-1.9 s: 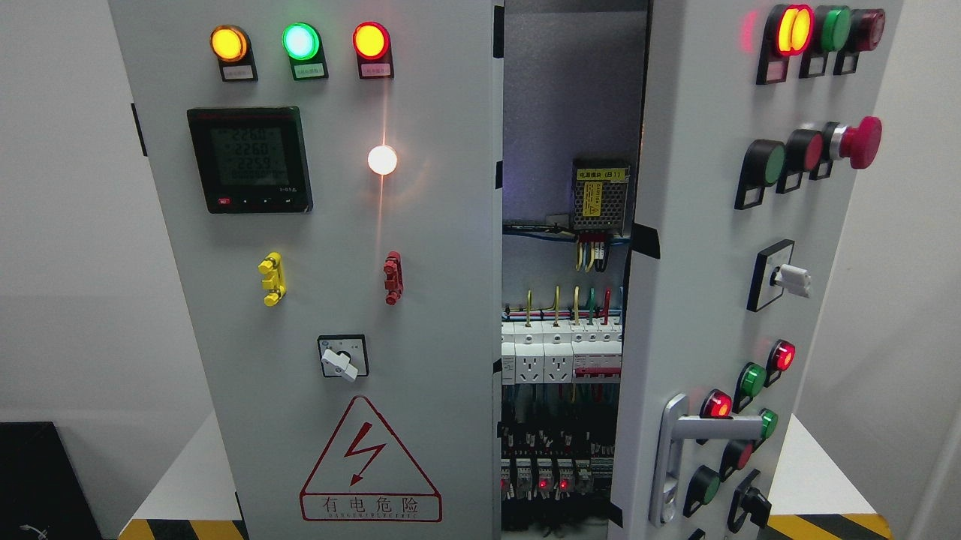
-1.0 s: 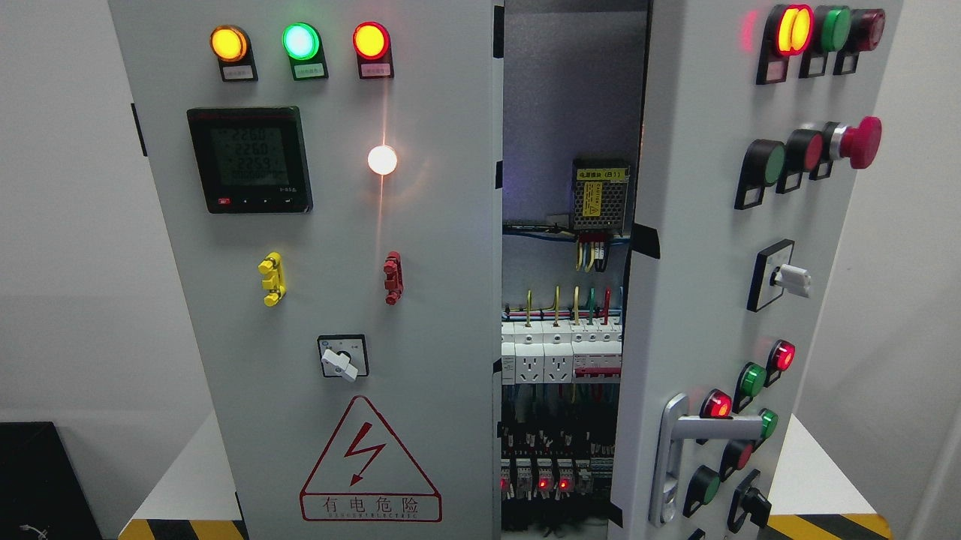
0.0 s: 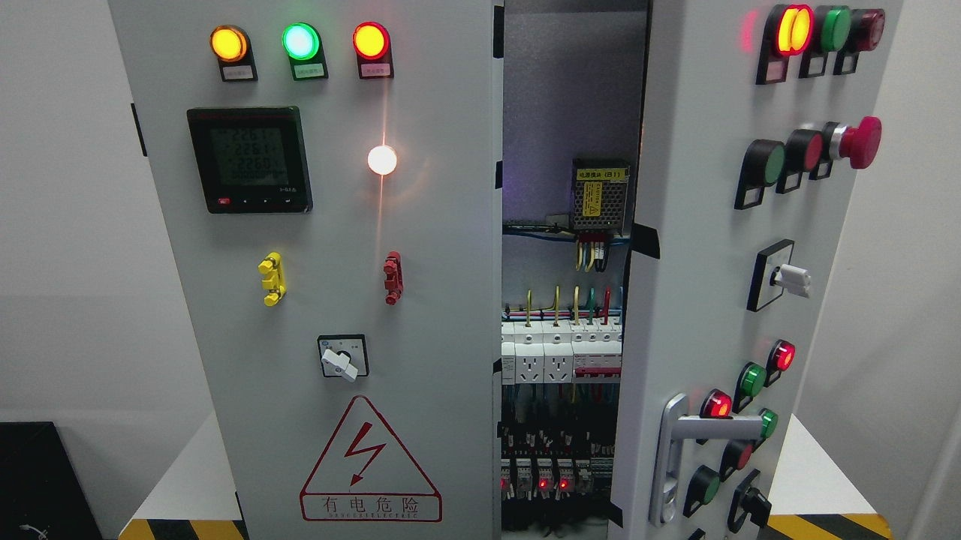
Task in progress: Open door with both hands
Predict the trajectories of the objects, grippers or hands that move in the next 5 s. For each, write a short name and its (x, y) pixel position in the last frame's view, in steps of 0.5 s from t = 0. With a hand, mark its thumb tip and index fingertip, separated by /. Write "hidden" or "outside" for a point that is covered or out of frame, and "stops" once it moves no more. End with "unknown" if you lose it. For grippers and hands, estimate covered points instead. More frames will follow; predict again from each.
left hand: outside outside outside outside outside (366, 432)/(479, 406) (400, 342)/(525, 328) (432, 274)/(563, 278) (483, 243)/(610, 261) (512, 241)/(619, 268) (542, 238)/(626, 275)

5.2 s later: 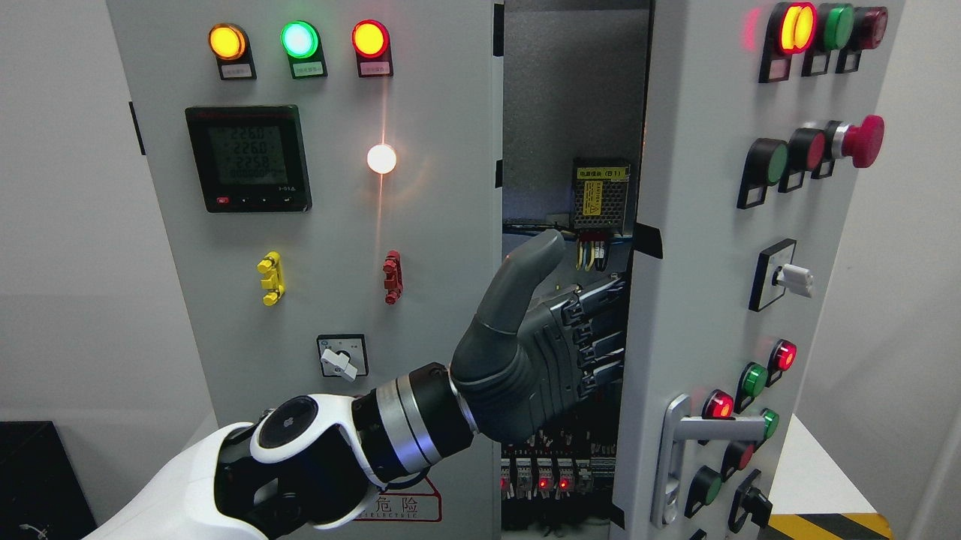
grey cabinet door with handle and buttons: (731, 255) (766, 256) (820, 261) (856, 278) (881, 291) (886, 296) stops
left hand: (554, 237)/(629, 278) (596, 241)/(683, 280) (668, 261)/(770, 300) (753, 266)/(879, 314) (839, 273)/(951, 328) (914, 281)/(959, 341) (959, 284)/(959, 354) (959, 294)/(959, 361) (959, 301)/(959, 363) (959, 304)/(959, 366) (959, 296)/(959, 353)

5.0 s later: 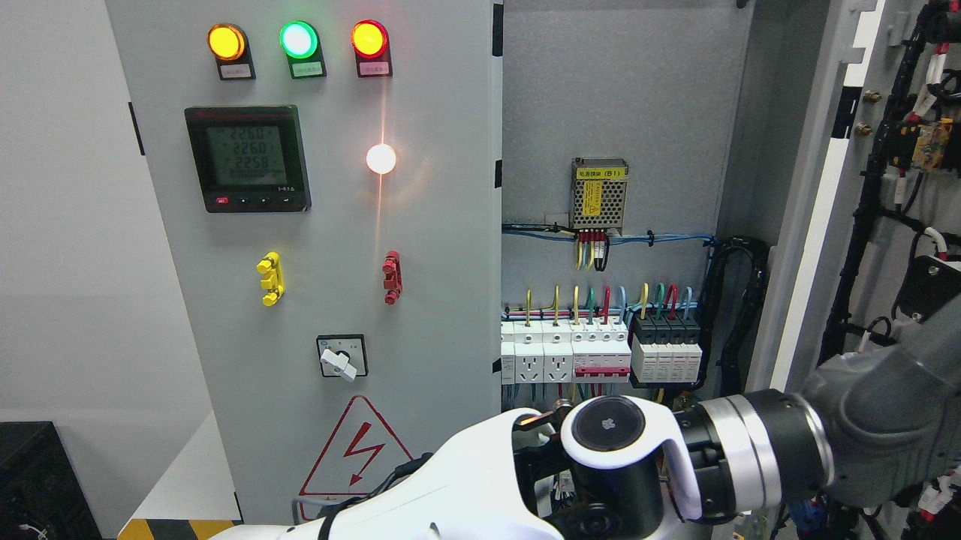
left hand: (959, 295)/(959, 353) (834, 292)/(920, 344) (682, 325)/(812, 367) (529, 430)/(638, 460) (470, 509)/(565, 537) outside outside outside outside outside outside

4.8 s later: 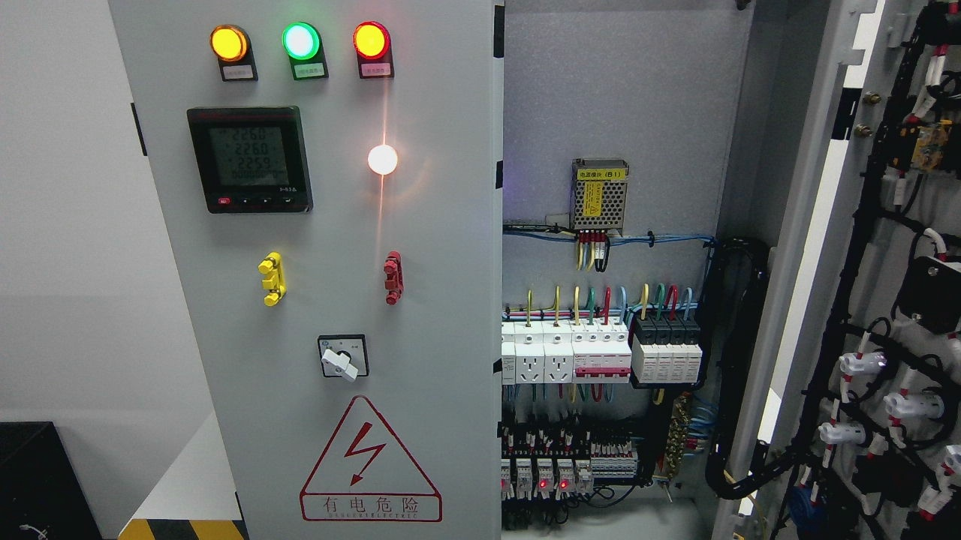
right hand: outside outside outside outside outside outside outside outside outside (655, 538)/(613, 519) (634, 525)/(592, 456)

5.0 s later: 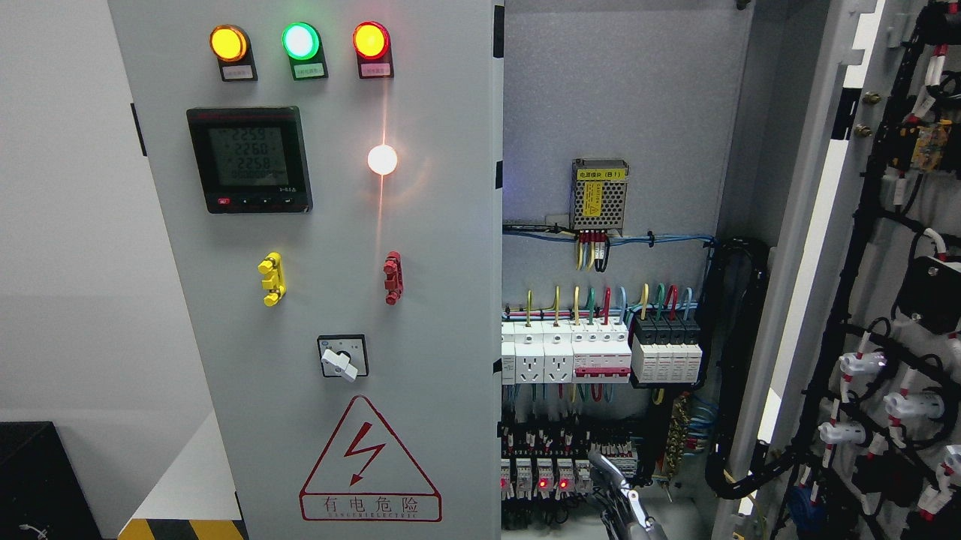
right hand: (634, 525)/(592, 455) (610, 469)/(572, 411) (593, 426)/(559, 378) (580, 389)/(549, 350) (576, 364)/(543, 332) (573, 352)/(540, 323) (569, 342)/(536, 317) (565, 335)/(532, 311) (563, 329)/(528, 309) (560, 325)/(524, 307) (556, 320)/(520, 303)

